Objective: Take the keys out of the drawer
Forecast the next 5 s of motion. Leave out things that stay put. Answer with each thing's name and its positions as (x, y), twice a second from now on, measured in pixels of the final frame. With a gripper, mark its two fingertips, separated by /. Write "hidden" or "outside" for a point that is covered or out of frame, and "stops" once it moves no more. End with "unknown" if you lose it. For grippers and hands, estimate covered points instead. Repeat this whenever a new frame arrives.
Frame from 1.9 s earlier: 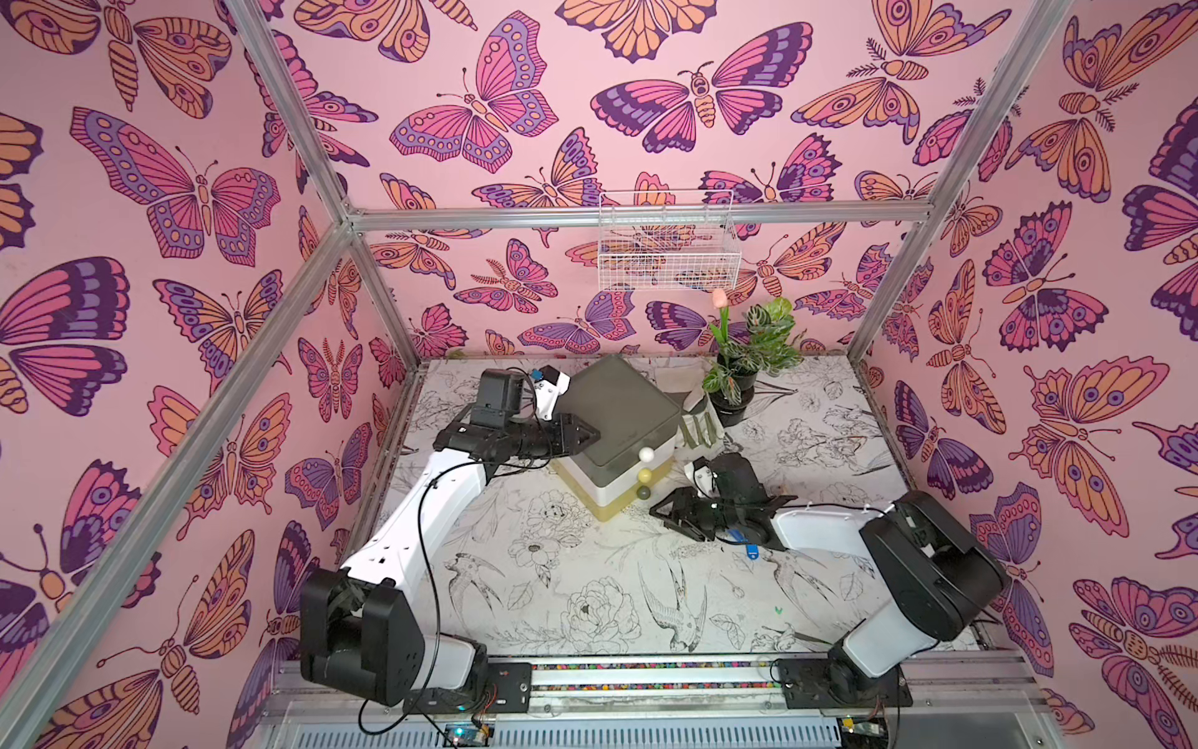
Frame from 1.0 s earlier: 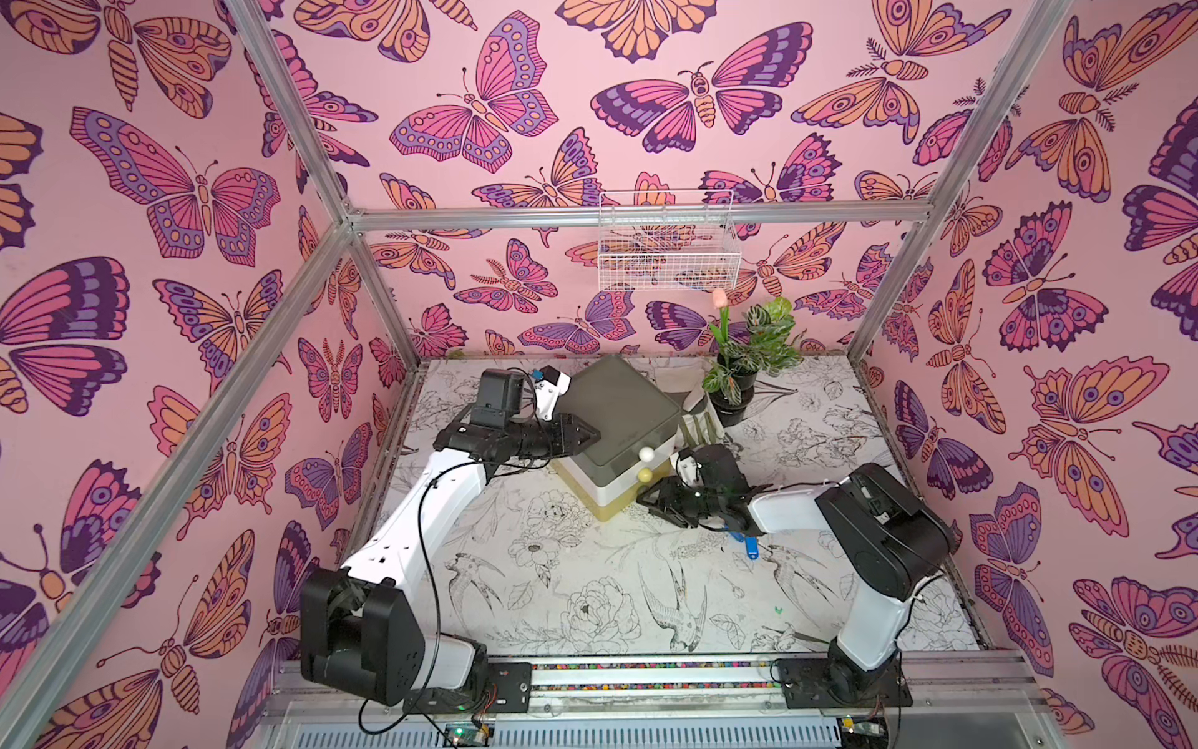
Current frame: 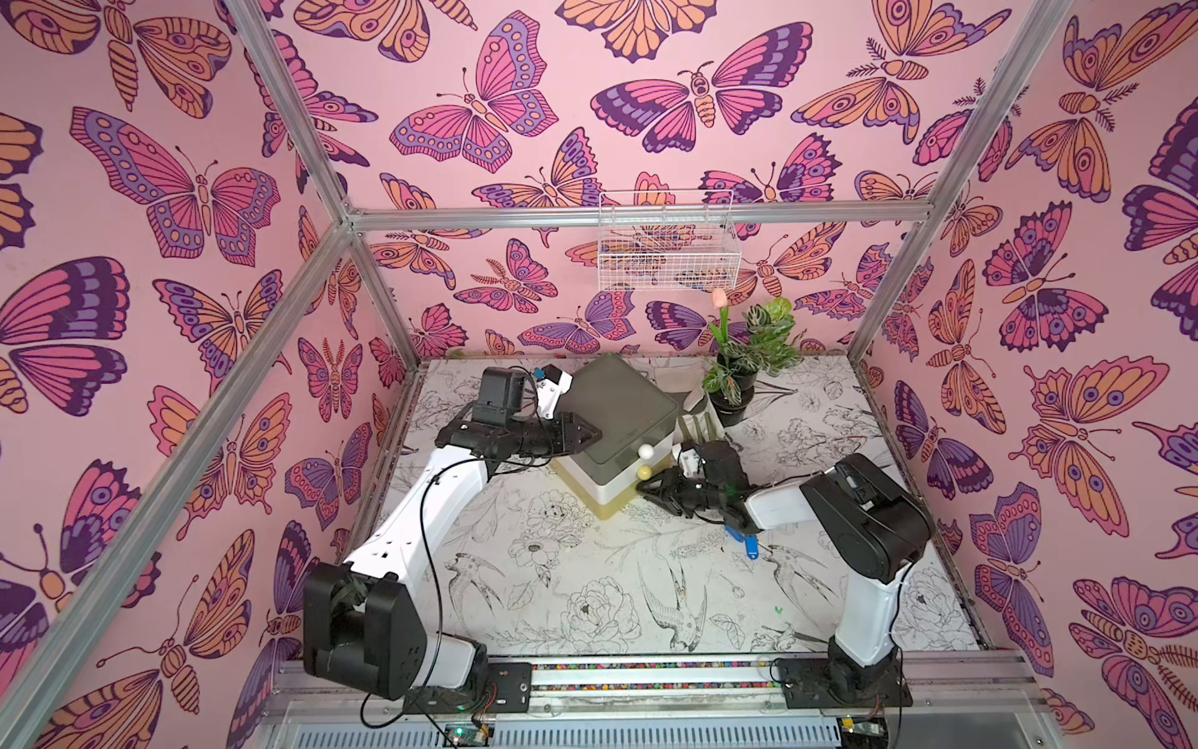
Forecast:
yellow drawer: (610, 466) (610, 466) (615, 470) (622, 476) (629, 481) (636, 487) (645, 495) (652, 501) (656, 504) stops
key with black tag: hidden hidden hidden (640, 483) (644, 485) (650, 489) (658, 495) (665, 501) (669, 504) (672, 508) (676, 511)
key with white-labelled black tag: hidden hidden hidden (612, 502) (618, 502) (623, 504) (632, 510) (639, 517) (642, 521) stops
robot's right gripper: (637, 488)/(644, 496) (638, 488)/(644, 495) (640, 489)/(646, 496) (650, 498)/(657, 505) (658, 504)/(664, 510) (665, 509)/(672, 515) (676, 516)/(684, 522) (684, 522)/(692, 528) (688, 527)/(696, 532) (692, 532)/(699, 537) (695, 535)/(703, 541)

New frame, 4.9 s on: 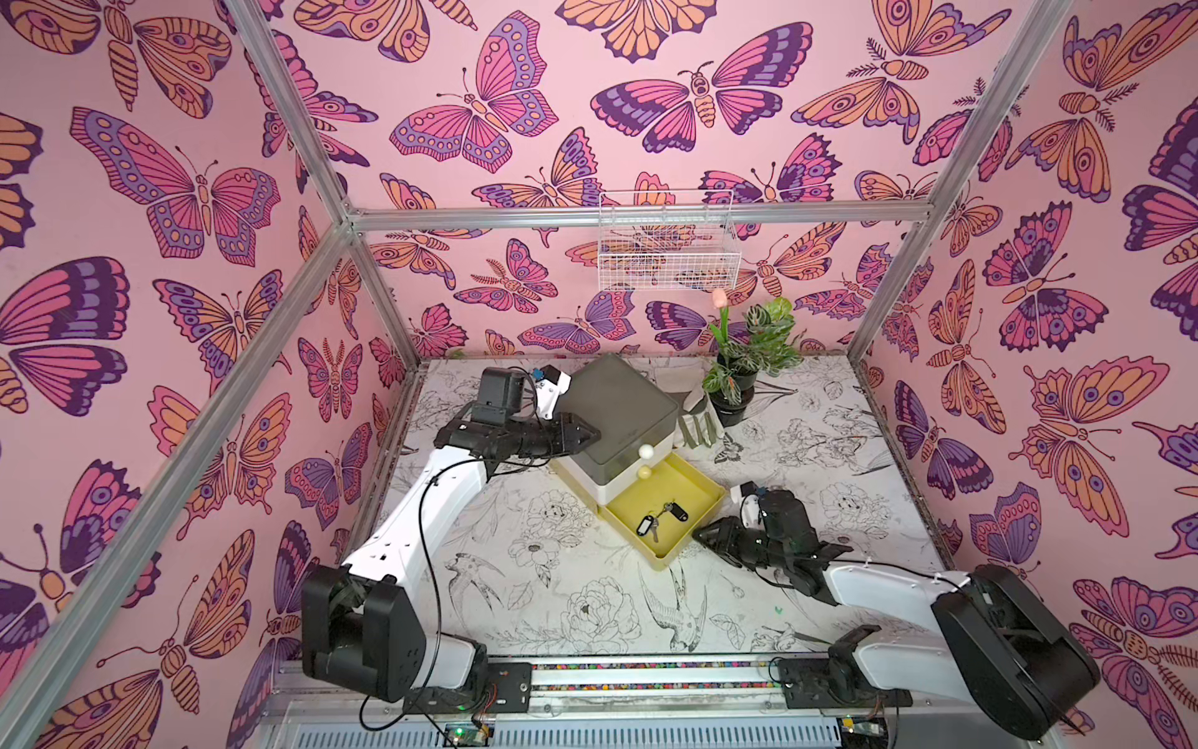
robot's right gripper: (694, 535)/(702, 541) (705, 537)/(720, 547) (698, 494)/(718, 501) (675, 499)/(695, 505) (671, 505)/(687, 511) (669, 507)/(683, 512) (668, 508)/(680, 512) (666, 505)/(676, 508) (670, 507)/(674, 508) (672, 503)/(673, 503) (677, 492)/(678, 493)

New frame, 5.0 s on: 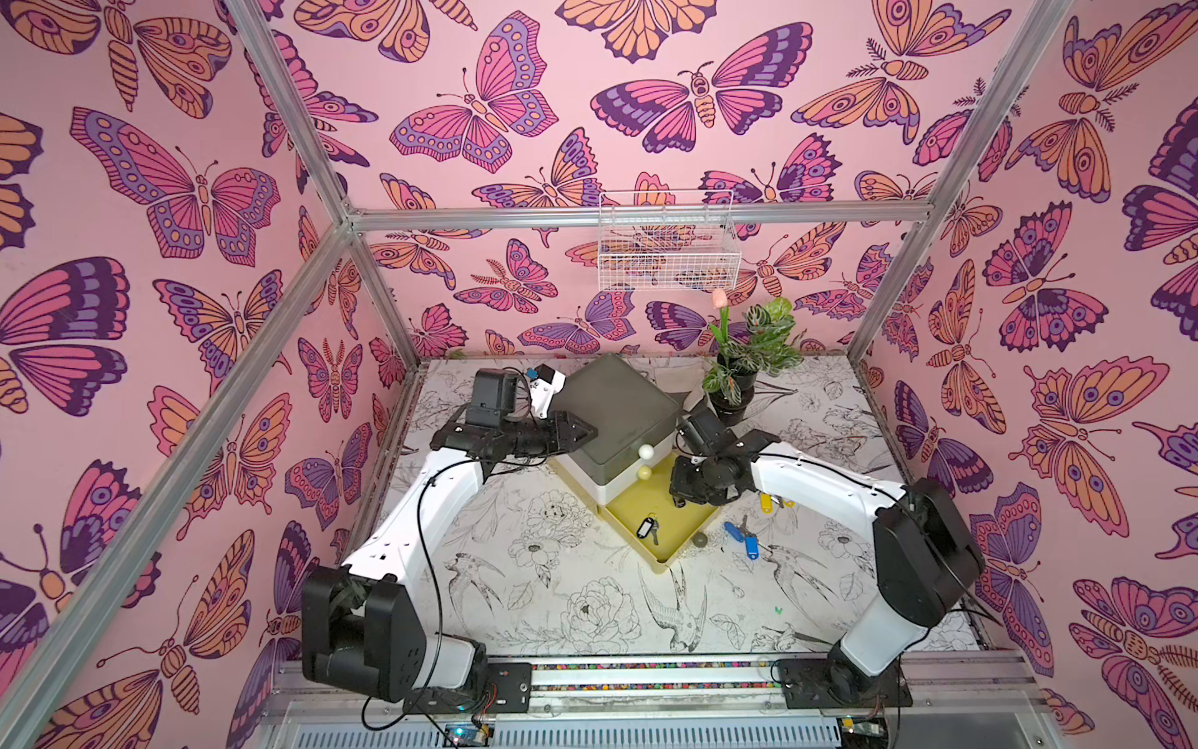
key with black tag: (680, 498) (687, 487) (718, 520) (727, 552) (719, 567) stops
robot's right gripper: (677, 492)/(678, 493) (689, 479)/(690, 479) (723, 508)/(724, 509) (736, 552)/(737, 553) (719, 563)/(720, 564) (712, 565)/(713, 566) (724, 561)/(725, 561) (724, 558)/(725, 558) (723, 557)/(724, 558) (718, 552)/(731, 559) (720, 550)/(739, 560)

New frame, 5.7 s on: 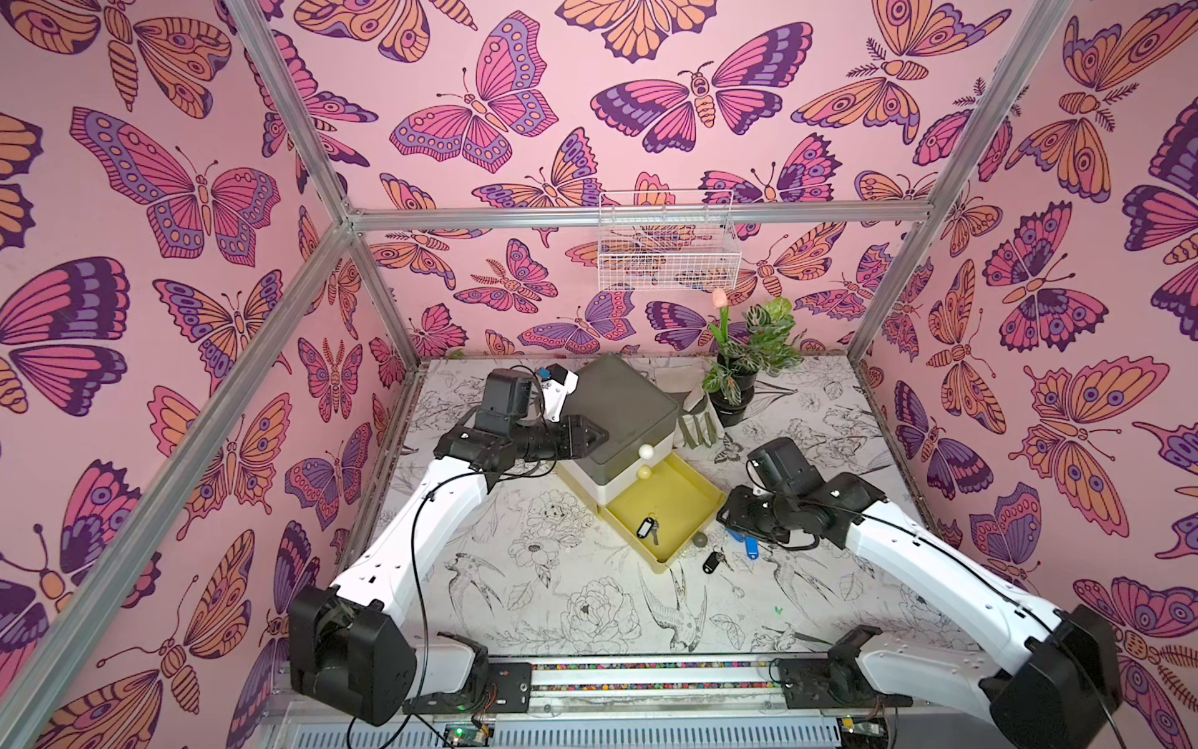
robot's right gripper: (717, 518)/(738, 525) (669, 510)/(688, 514) (647, 517)/(662, 520) (641, 519)/(655, 522) (641, 520)/(654, 522) (655, 510)/(668, 512) (649, 512)/(666, 515) (647, 515)/(662, 517) (653, 520)/(660, 520) (661, 517)/(663, 517) (673, 515)/(674, 516)

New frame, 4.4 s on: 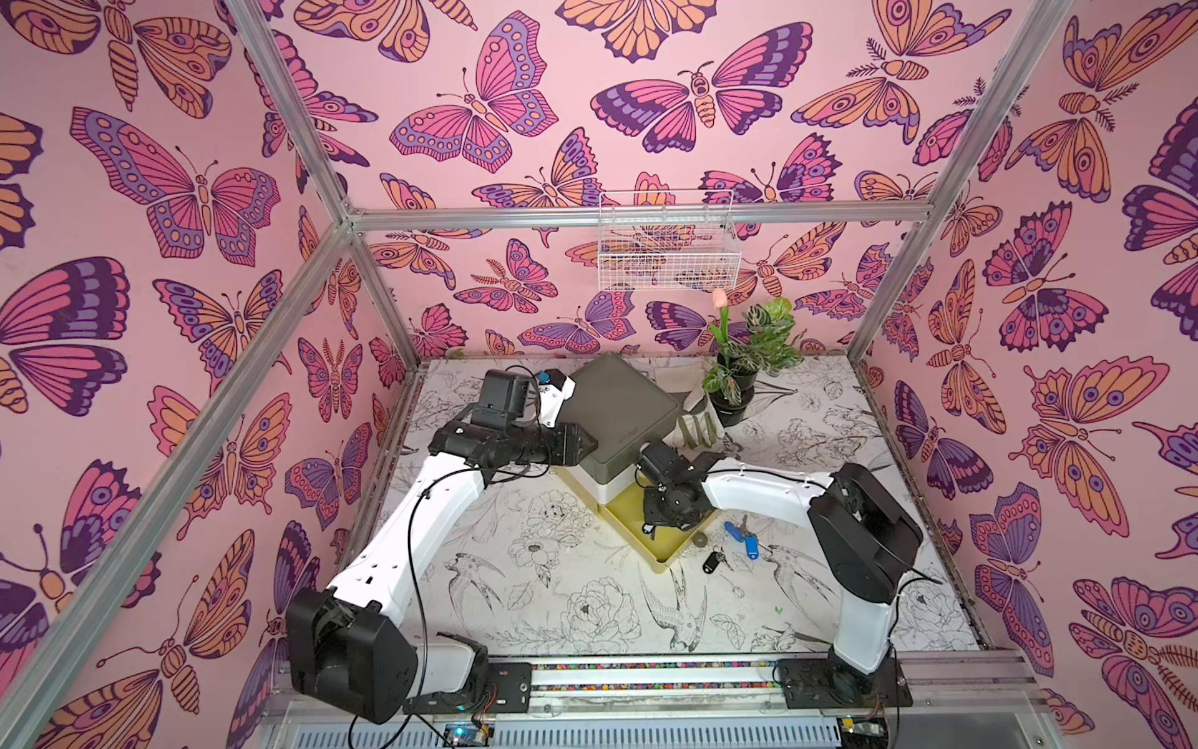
robot's right gripper: (659, 517)/(661, 517) (673, 516)/(674, 516) (671, 518)/(678, 519) (652, 514)/(669, 516) (647, 513)/(664, 515) (659, 512)/(661, 512) (655, 510)/(664, 511) (648, 513)/(657, 514) (650, 510)/(659, 512) (671, 512)/(679, 513) (686, 516)/(686, 516)

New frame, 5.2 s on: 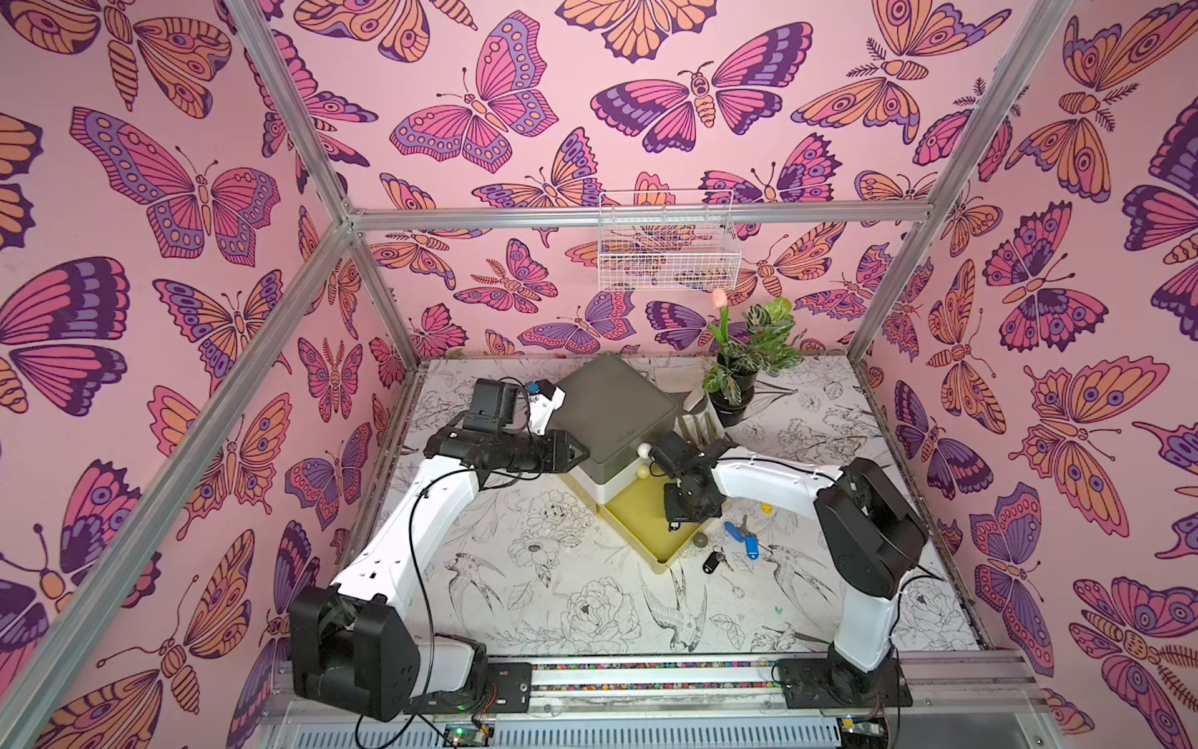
key with white-labelled black tag: (674, 521) (674, 519) (679, 519) (683, 519) (687, 517) (684, 507) (681, 496) (703, 498) (726, 500) (731, 512) (732, 528)
robot's left gripper: (573, 454)/(588, 453) (573, 454)/(588, 454) (573, 454)/(588, 453) (575, 454)/(590, 453) (575, 454)/(590, 453) (575, 453)/(590, 453) (575, 450)/(590, 447) (573, 428)/(588, 427) (601, 437)/(616, 437) (617, 449)/(634, 451) (626, 466)/(645, 470)
robot's right gripper: (684, 515)/(685, 515) (670, 504)/(681, 505) (670, 511)/(682, 511) (674, 505)/(676, 505) (680, 507)/(681, 507) (683, 492)/(684, 492) (695, 482)/(696, 482) (716, 490)/(717, 490) (740, 484)/(741, 484) (748, 495)/(749, 495) (751, 508)/(752, 509)

